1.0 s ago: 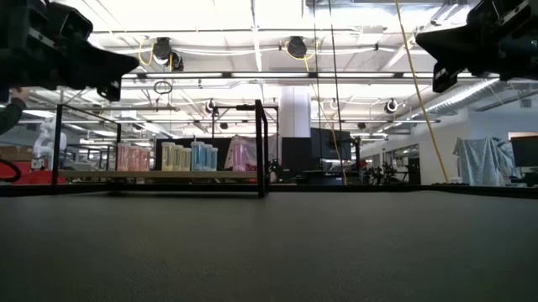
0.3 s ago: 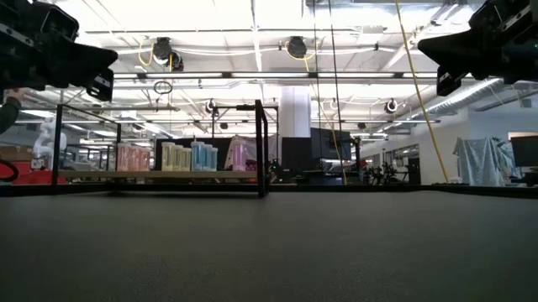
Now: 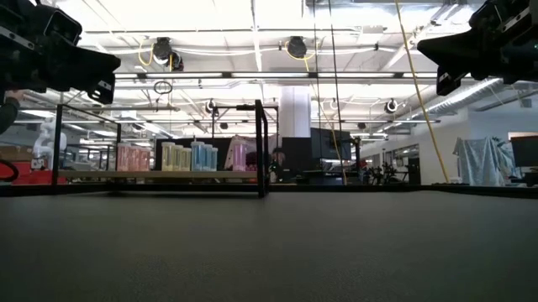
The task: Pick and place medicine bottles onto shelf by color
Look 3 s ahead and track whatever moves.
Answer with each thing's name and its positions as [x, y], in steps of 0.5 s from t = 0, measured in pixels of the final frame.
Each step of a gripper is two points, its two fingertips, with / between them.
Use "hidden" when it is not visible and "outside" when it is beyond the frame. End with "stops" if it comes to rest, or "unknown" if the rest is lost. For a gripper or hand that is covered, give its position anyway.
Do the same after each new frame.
right gripper: [417, 45]/[440, 94] [417, 45]/[440, 94] [417, 45]/[440, 94] outside outside outside [424, 92]/[429, 112]

